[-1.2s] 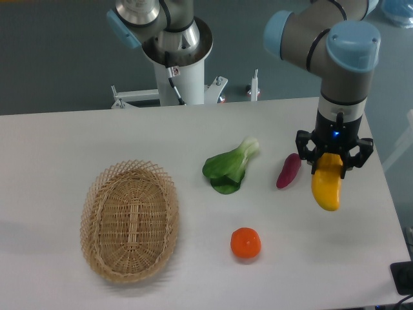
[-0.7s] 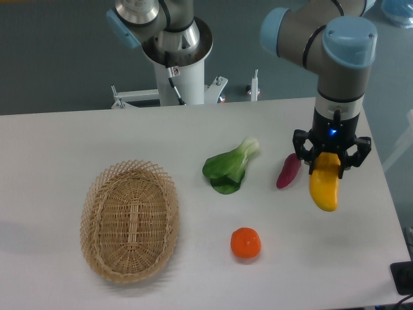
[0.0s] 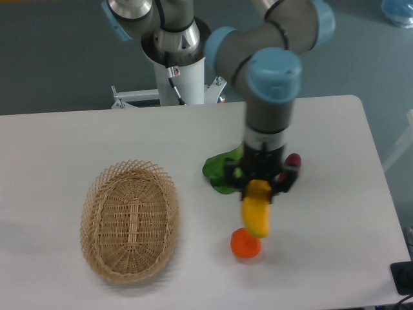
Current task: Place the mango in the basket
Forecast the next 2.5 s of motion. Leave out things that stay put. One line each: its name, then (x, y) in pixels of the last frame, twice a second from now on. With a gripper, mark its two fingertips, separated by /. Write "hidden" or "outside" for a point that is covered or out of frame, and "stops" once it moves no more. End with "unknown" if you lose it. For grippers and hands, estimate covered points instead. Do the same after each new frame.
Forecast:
yellow mango: (256, 208) (160, 212) (135, 221) (122, 228) stops
gripper: (273, 200)/(247, 197) (173, 203)/(150, 200) (133, 222)/(113, 217) (141, 223)/(107, 212) (167, 221)/(129, 214) (204, 216)/(165, 209)

